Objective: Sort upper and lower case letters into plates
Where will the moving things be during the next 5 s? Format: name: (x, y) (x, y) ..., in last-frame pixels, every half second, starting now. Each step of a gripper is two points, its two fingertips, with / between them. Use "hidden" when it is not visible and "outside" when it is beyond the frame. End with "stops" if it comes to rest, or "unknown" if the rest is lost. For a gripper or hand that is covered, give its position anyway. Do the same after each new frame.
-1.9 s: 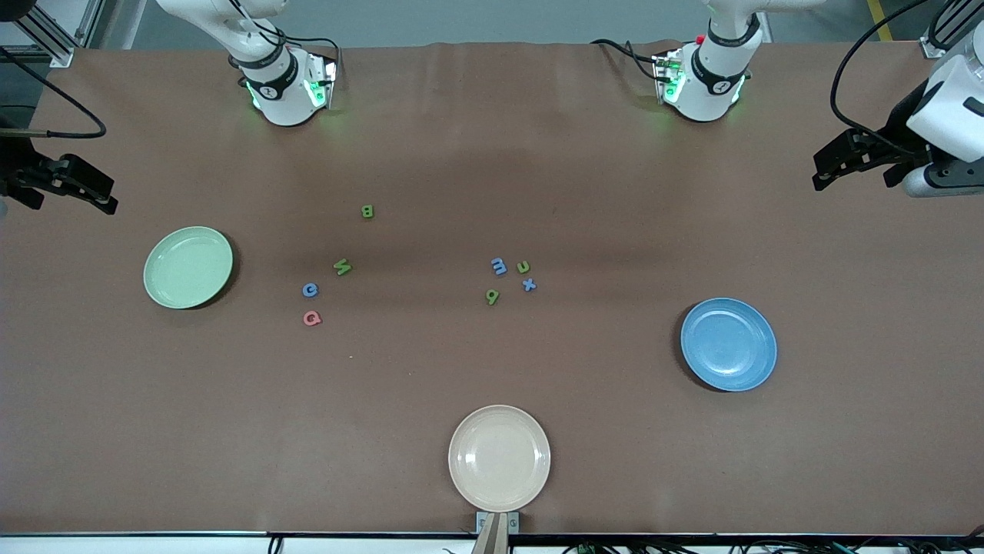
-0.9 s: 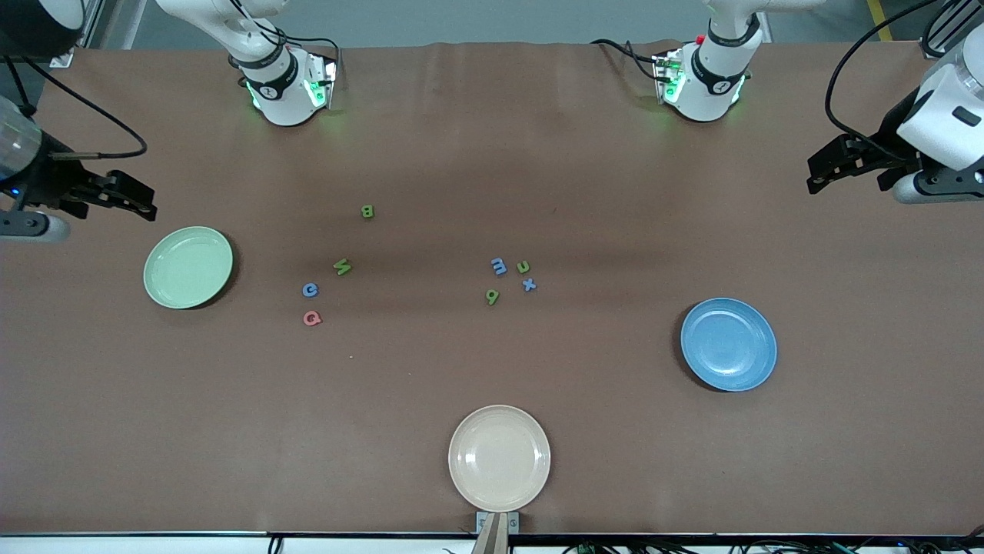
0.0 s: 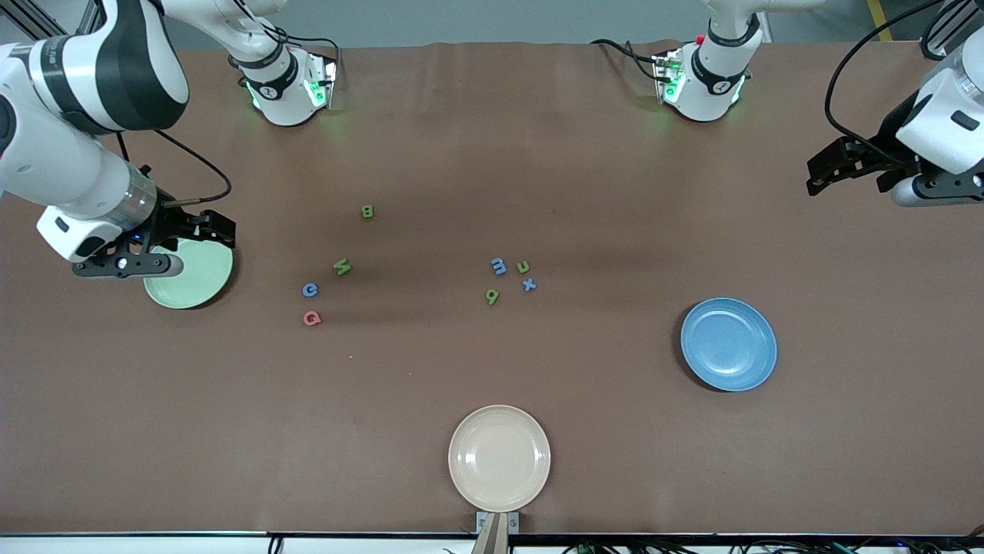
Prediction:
robot's left gripper: (808, 192)/(873, 188) (808, 193)/(873, 189) (808, 193)/(873, 189) (781, 202)/(845, 200) (660, 248)/(714, 250) (566, 271)/(612, 266) (537, 279)/(574, 267) (521, 280)/(550, 269) (520, 285)/(542, 276) (523, 284)/(535, 280) (534, 298)/(543, 293)
robot's right gripper: (178, 246)/(231, 243) (190, 255)/(241, 252) (201, 266)/(251, 262) (214, 275)/(261, 271) (234, 290)/(280, 286) (257, 315)/(300, 311) (273, 323)/(314, 319) (292, 321)/(330, 309) (284, 328)/(318, 307) (296, 328)/(328, 307) (300, 327)/(320, 314)

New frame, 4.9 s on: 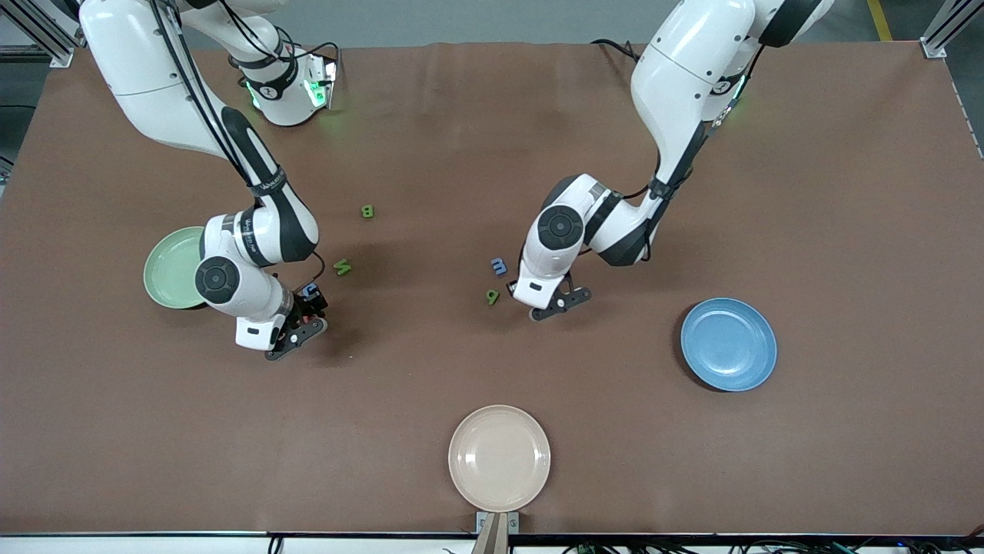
red letter Q: hidden hidden hidden hidden (138, 277) (153, 278) (169, 279) (172, 281) (176, 283) (181, 286) hidden
robot's left gripper: (529, 291)/(539, 287) (589, 323)/(599, 318) (689, 335)/(700, 331) (721, 333)/(735, 328) (694, 342)/(732, 325) (604, 316)/(641, 299) (536, 278)/(573, 264) (510, 268)/(545, 253) (514, 269)/(543, 256) (515, 268)/(535, 260) (520, 270)/(530, 266)
robot's right gripper: (299, 327)/(321, 313) (305, 324)/(319, 315) (305, 325)/(317, 316) (258, 318)/(271, 309) (162, 285)/(175, 276) (146, 283)/(159, 275) (165, 283)/(177, 274) (164, 283)/(177, 274) (167, 287)/(182, 276) (141, 293)/(175, 272) (209, 284)/(248, 276)

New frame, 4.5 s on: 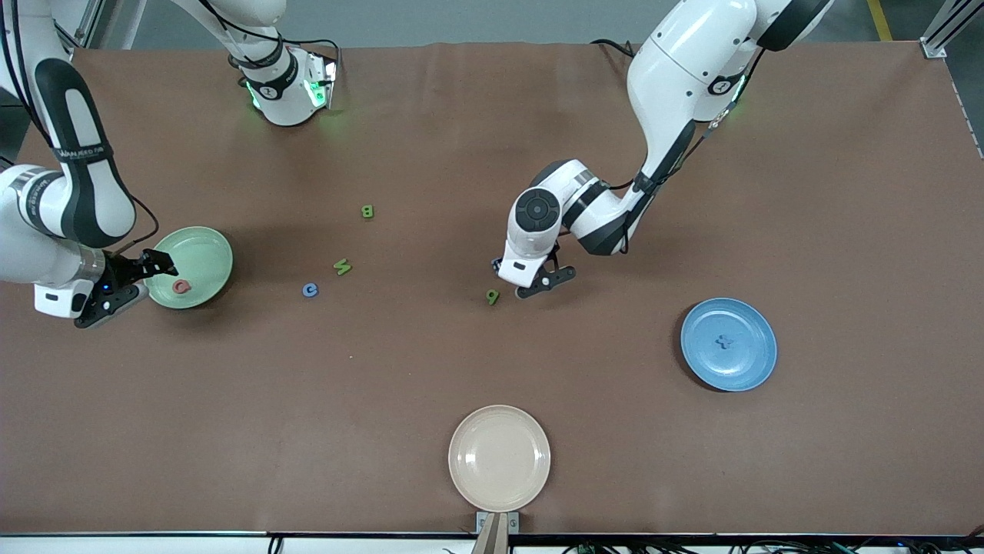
robot's left gripper: (515, 268)/(535, 259) (520, 269)/(530, 265) (586, 301)/(596, 297) (678, 320)/(689, 316) (720, 325)/(732, 321) (705, 330)/(739, 318) (619, 314)/(658, 295) (539, 273)/(576, 256) (492, 257)/(523, 247) (492, 263)/(516, 255) (489, 270)/(511, 262)
robot's right gripper: (141, 293)/(175, 272) (206, 285)/(245, 276) (276, 278)/(314, 279) (294, 275)/(332, 278) (288, 284)/(324, 286) (296, 288)/(322, 290) (300, 290)/(321, 292) (304, 292)/(318, 293) (268, 279)/(283, 279) (170, 260)/(185, 259) (183, 264)/(197, 262)

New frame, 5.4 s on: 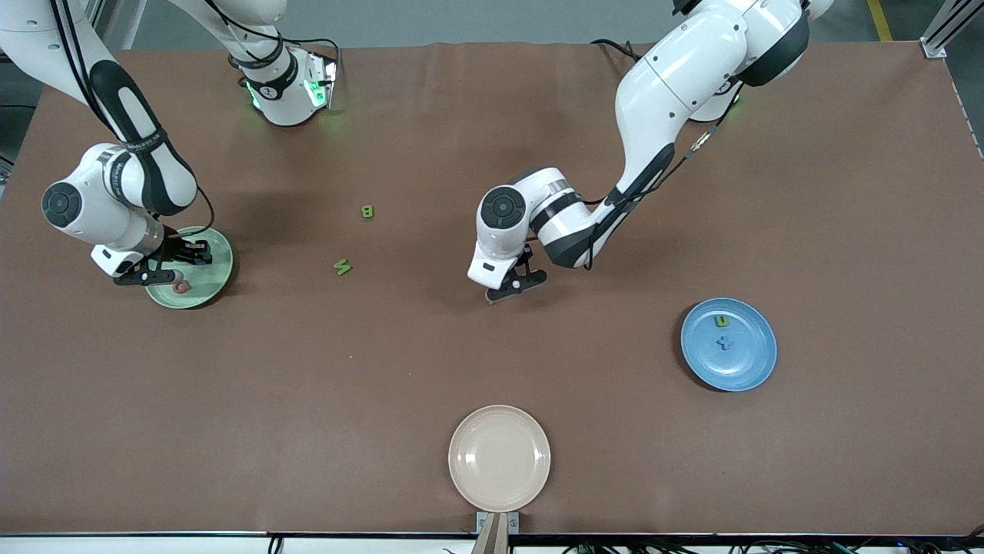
robot's left gripper: (495, 273)/(507, 268) (526, 286)/(536, 280) (622, 312)/(633, 307) (710, 323)/(723, 320) (737, 331)/(754, 326) (716, 341)/(757, 326) (625, 334)/(662, 311) (554, 323)/(585, 294) (497, 310)/(527, 287) (482, 298)/(510, 282) (486, 297)/(508, 285)
robot's right gripper: (195, 260)/(208, 259) (181, 257)/(215, 253) (220, 237)/(260, 243) (296, 233)/(328, 254) (334, 247)/(358, 271) (337, 255)/(355, 274) (339, 260)/(354, 274) (341, 264)/(351, 274) (343, 264)/(352, 273) (299, 244)/(310, 253) (216, 244)/(229, 248)

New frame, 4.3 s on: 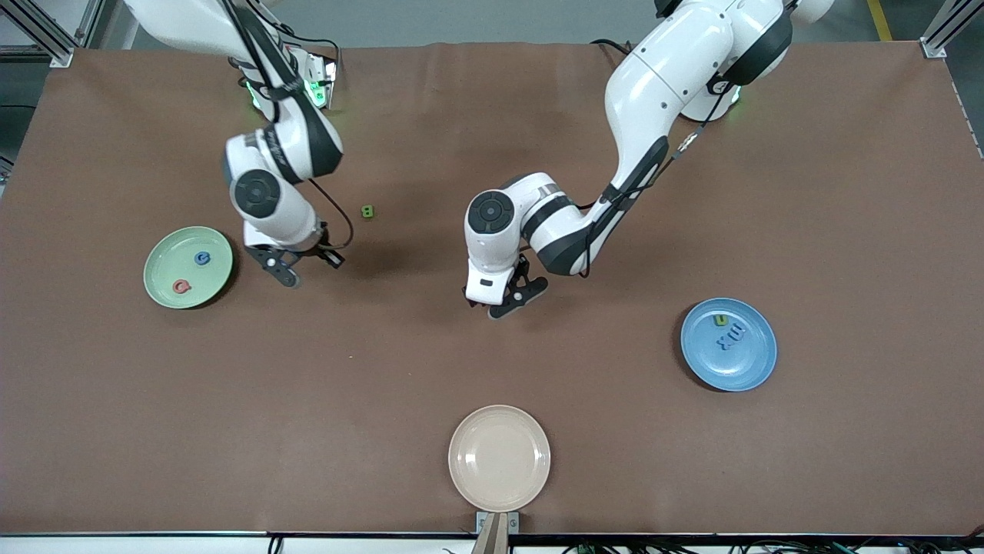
robot's left gripper: (484, 301)/(512, 283) (485, 297)/(509, 284) (490, 296)/(503, 289) (494, 306)/(505, 300) (570, 330)/(582, 324) (665, 324)/(678, 319) (716, 329)/(729, 324) (704, 342)/(742, 328) (748, 347)/(794, 325) (805, 324)/(860, 303) (819, 278)/(883, 265)
robot's right gripper: (325, 251)/(336, 260) (241, 241)/(254, 247) (197, 258)/(211, 259) (205, 272)/(219, 271) (194, 267)/(224, 266) (195, 228)/(239, 225) (283, 209)/(326, 204) (333, 224)/(371, 213) (345, 230)/(380, 219) (352, 224)/(385, 214) (353, 217)/(381, 209)

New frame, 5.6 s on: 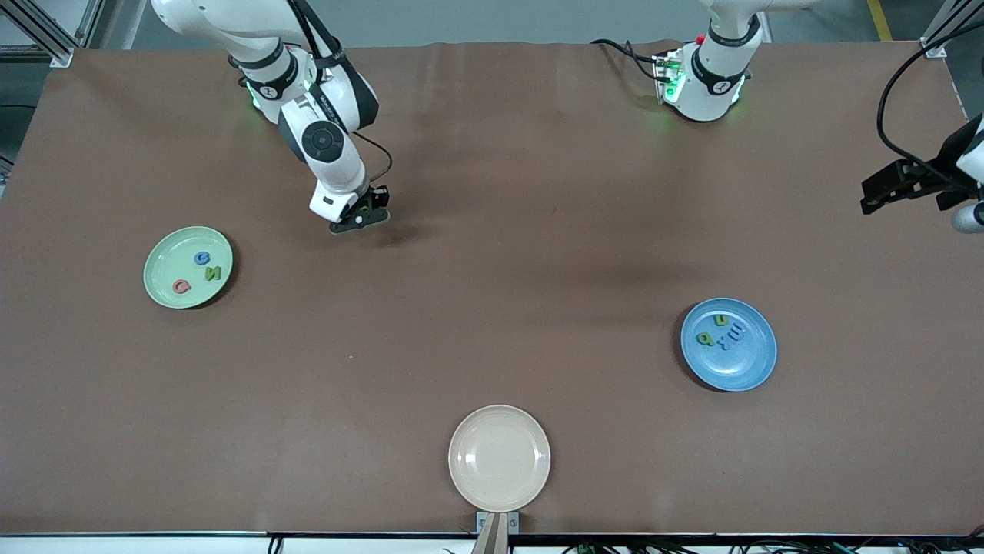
robot's left gripper: (863, 209)/(934, 204) (852, 195)/(922, 192) (832, 199)/(902, 197) (838, 206)/(908, 204) (823, 200)/(891, 200) (826, 194)/(895, 194) (806, 182)/(872, 184) (807, 166)/(873, 169) (809, 166)/(875, 169) stops
robot's right gripper: (360, 215)/(373, 211) (359, 213)/(369, 210) (260, 210)/(272, 207) (175, 232)/(187, 229) (179, 251)/(190, 248) (170, 257)/(182, 253) (148, 257)/(182, 249) (109, 216)/(151, 214) (130, 184)/(181, 188) (31, 191)/(95, 198) (14, 202)/(80, 209)

